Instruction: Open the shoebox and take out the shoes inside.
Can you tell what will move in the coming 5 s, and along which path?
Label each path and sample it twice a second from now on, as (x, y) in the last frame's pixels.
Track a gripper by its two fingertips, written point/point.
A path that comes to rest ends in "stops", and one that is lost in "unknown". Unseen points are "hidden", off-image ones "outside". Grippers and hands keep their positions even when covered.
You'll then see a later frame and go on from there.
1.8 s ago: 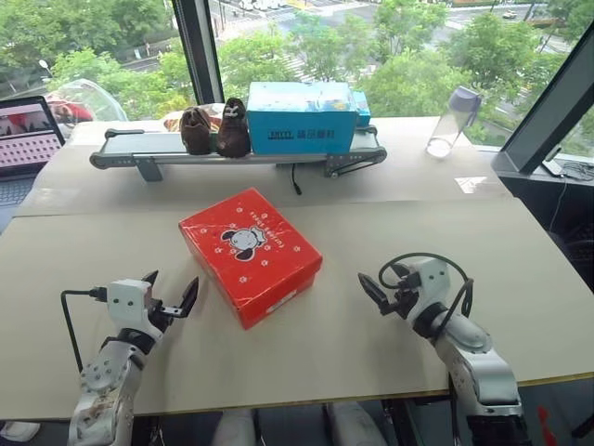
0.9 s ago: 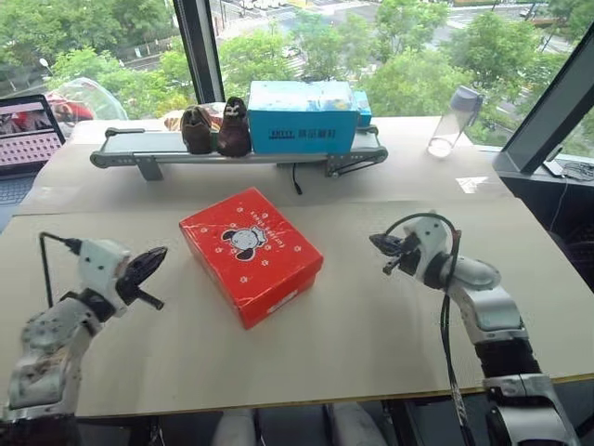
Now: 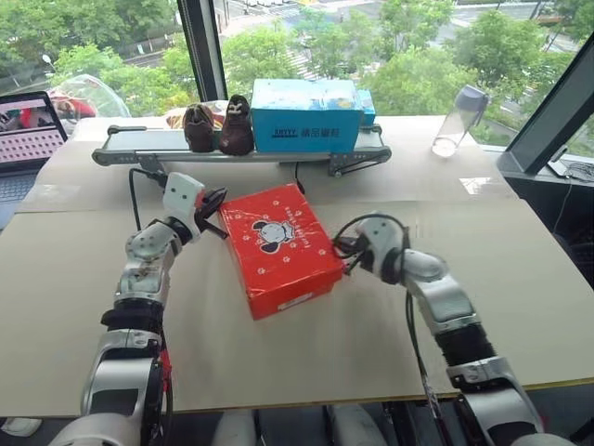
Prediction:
red shoebox: (280, 250) (280, 266) (297, 283) (314, 285) (321, 286) (321, 286) (321, 286) (319, 284) (301, 266) (249, 258) (257, 274)
left gripper: (225, 188)/(227, 191) (246, 203)/(248, 207) (257, 238)/(259, 242) (256, 238)/(258, 242) (230, 231)/(232, 234) (210, 239)/(212, 243) (207, 232)/(209, 257) (202, 209)/(203, 262) (170, 196)/(176, 253) (133, 190)/(151, 278) (151, 231)/(169, 292)
right gripper: (334, 239)/(332, 242) (332, 267)/(330, 271) (353, 282)/(351, 286) (386, 282)/(385, 286) (404, 291)/(403, 294) (401, 292)/(400, 295) (389, 292)/(388, 295) (370, 289)/(369, 292) (316, 223)/(316, 228) (183, 222)/(183, 226) (242, 207)/(242, 211)

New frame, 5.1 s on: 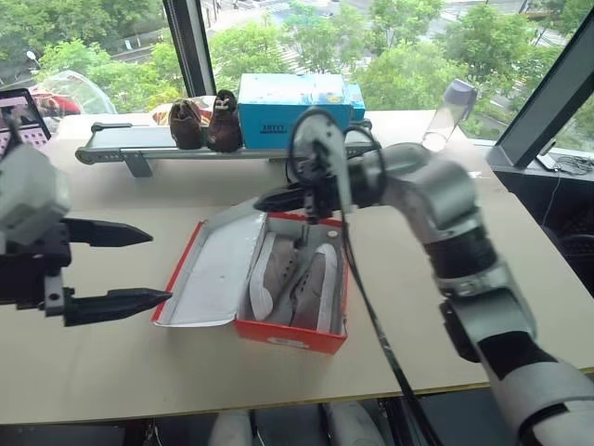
grey sneaker with white sole: (313, 289) (313, 289) (313, 289) (313, 289) (313, 289) (306, 293) (288, 293) (271, 248) (372, 212) (453, 218) (445, 234)
grey sneaker with white sole: (273, 275) (273, 275) (273, 275) (273, 275) (273, 275) (271, 274) (264, 269) stops
left gripper: (154, 239)/(173, 295) (182, 231)/(192, 280) (193, 237)/(201, 283) (188, 245)/(199, 291) (184, 246)/(197, 291) (187, 240)/(201, 286) (192, 238)/(206, 284) (201, 232)/(212, 278) (211, 225)/(219, 272) (219, 221)/(225, 267) (222, 221)/(226, 267)
right gripper: (253, 204)/(253, 208) (298, 216)/(305, 250) (322, 217)/(341, 256) (315, 211)/(341, 246) (309, 224)/(336, 255) (303, 245)/(325, 267) (303, 250)/(312, 261) (302, 210)/(306, 216) (397, 197)/(399, 202) (467, 220)/(466, 226) (454, 241)/(448, 267)

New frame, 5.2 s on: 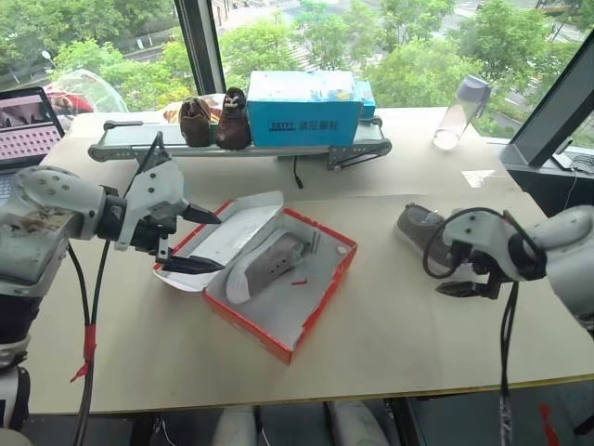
grey sneaker with white sole: (262, 267) (262, 267) (262, 267) (262, 267) (258, 268) (266, 258) (297, 226) (377, 227) (436, 236) (421, 245) (406, 254)
left gripper: (222, 222)/(226, 268) (207, 224)/(213, 271) (193, 226)/(203, 273) (175, 213)/(187, 261) (164, 206)/(178, 256) (174, 203)/(188, 252) (192, 196)/(203, 243) (203, 197)/(212, 243) (213, 197)/(220, 242) (217, 203)/(225, 247) (222, 208)/(229, 252)
right gripper: (444, 249)/(434, 289) (366, 224)/(363, 265) (290, 208)/(295, 250) (280, 216)/(287, 259) (279, 236)/(284, 257) (287, 226)/(289, 232) (318, 177)/(319, 181) (401, 187)/(402, 192) (459, 204)/(461, 209) (448, 205)/(451, 210) (438, 206)/(441, 210)

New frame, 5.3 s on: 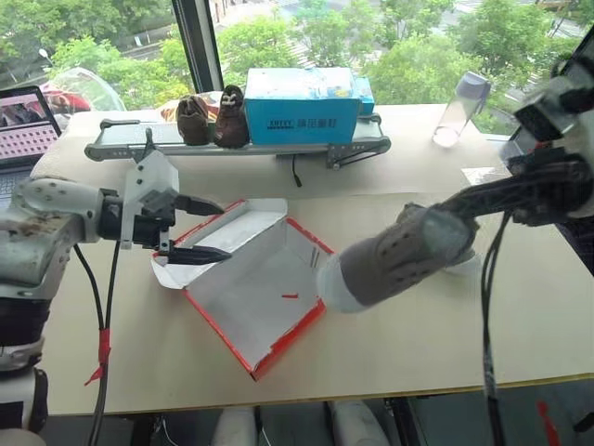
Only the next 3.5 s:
grey sneaker with white sole: (396, 259) (410, 225) (446, 230) (419, 234) (369, 240) (363, 247) stops
left gripper: (225, 212)/(232, 256) (235, 213)/(241, 255) (230, 214)/(237, 256) (215, 219)/(227, 263) (208, 220)/(222, 264) (197, 218)/(214, 257) (144, 238)/(175, 249) (113, 281)/(156, 274)
right gripper: (432, 206)/(434, 211) (446, 190)/(447, 195) (455, 189)/(457, 193) (420, 209)/(424, 214) (353, 203)/(361, 215) (344, 175)/(368, 213) (396, 214)/(401, 231) (442, 259)/(422, 266)

